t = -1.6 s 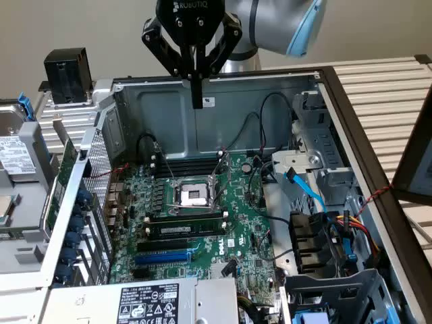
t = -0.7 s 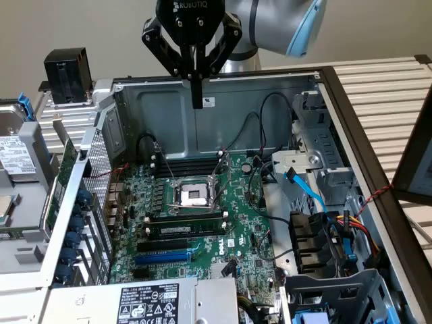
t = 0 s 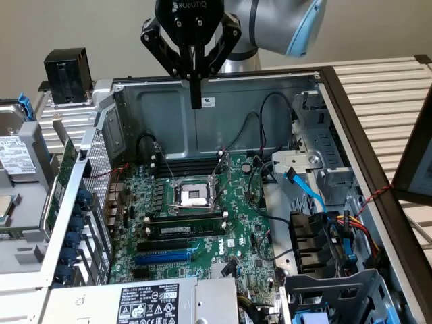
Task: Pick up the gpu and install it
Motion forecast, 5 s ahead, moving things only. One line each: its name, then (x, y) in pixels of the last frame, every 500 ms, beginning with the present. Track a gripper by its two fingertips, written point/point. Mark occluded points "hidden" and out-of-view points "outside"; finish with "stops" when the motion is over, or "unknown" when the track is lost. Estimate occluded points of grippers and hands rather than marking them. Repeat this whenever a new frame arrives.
black Robotiq gripper: (194, 108)/(199, 108) (179, 109)/(184, 109) (164, 110)/(169, 110) (149, 111)/(154, 111) (133, 112)/(139, 112) (118, 112)/(123, 112) (102, 113)/(107, 113) (86, 115)/(91, 114) (70, 116)/(75, 116) (54, 118)/(59, 117) (39, 120)/(44, 119)

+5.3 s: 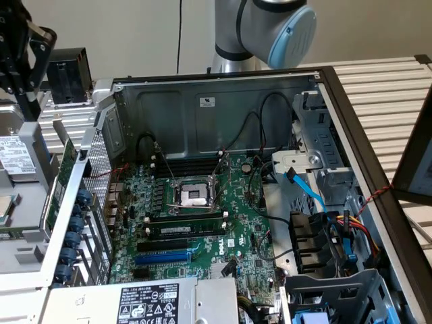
black Robotiq gripper: (30, 121)/(35, 119) (23, 120)/(28, 119) (17, 119)/(22, 118) (10, 119)/(15, 117) (5, 118)/(9, 117) (5, 118)/(10, 117) (5, 118)/(10, 117) (5, 118)/(10, 117) (5, 119)/(9, 117) (1, 123)/(10, 120) (0, 127)/(17, 124)

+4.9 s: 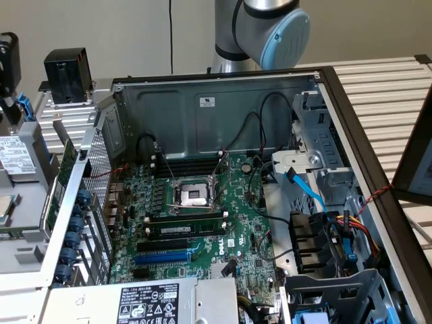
black Robotiq gripper: (0, 126)/(16, 124) (1, 129)/(21, 126) (3, 133)/(24, 130) (5, 140)/(26, 136) (5, 146)/(26, 142) (6, 155)/(27, 151) (11, 162)/(32, 158) (16, 167)/(37, 162) (20, 172)/(41, 168) (23, 177)/(44, 173) (25, 182)/(46, 178)

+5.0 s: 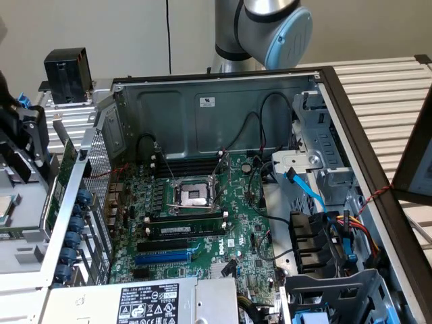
black Robotiq gripper: (25, 182)/(46, 178) (26, 188)/(48, 183) (28, 193)/(51, 189) (30, 198)/(53, 194) (35, 199)/(57, 195) (39, 201)/(60, 197) (40, 203)/(61, 199) (41, 205)/(61, 200) stops

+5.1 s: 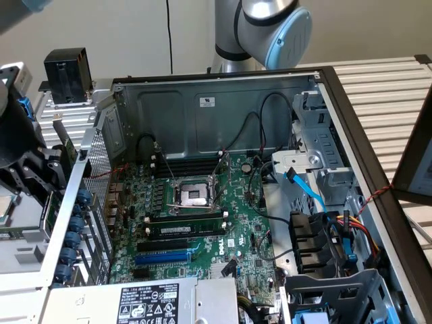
black Robotiq gripper: (43, 207)/(62, 202) (43, 206)/(62, 202) (44, 205)/(62, 201) (45, 204)/(61, 200) (45, 202)/(60, 200) (46, 201)/(59, 199) (47, 199)/(58, 198) (48, 198)/(57, 197) (47, 199)/(56, 199) (46, 200)/(55, 201) (45, 201)/(53, 202)

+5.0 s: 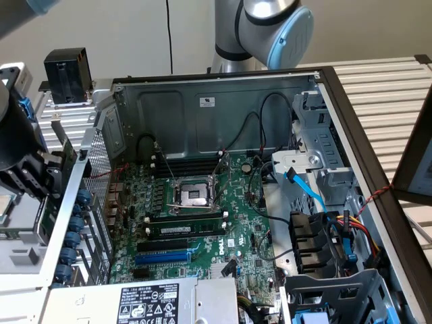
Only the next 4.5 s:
green graphics card: (55, 188) (54, 188) (52, 184) (49, 178) (45, 168) (40, 157) (33, 144) (29, 133) (25, 124) (23, 117)
black Robotiq gripper: (45, 201)/(53, 202) (43, 201)/(53, 202) (41, 198)/(51, 200) (38, 193)/(49, 195) (35, 183)/(45, 185) (30, 171)/(41, 173) (25, 159)/(35, 161) (21, 149)/(31, 152) (18, 141)/(28, 144) (16, 136)/(25, 138)

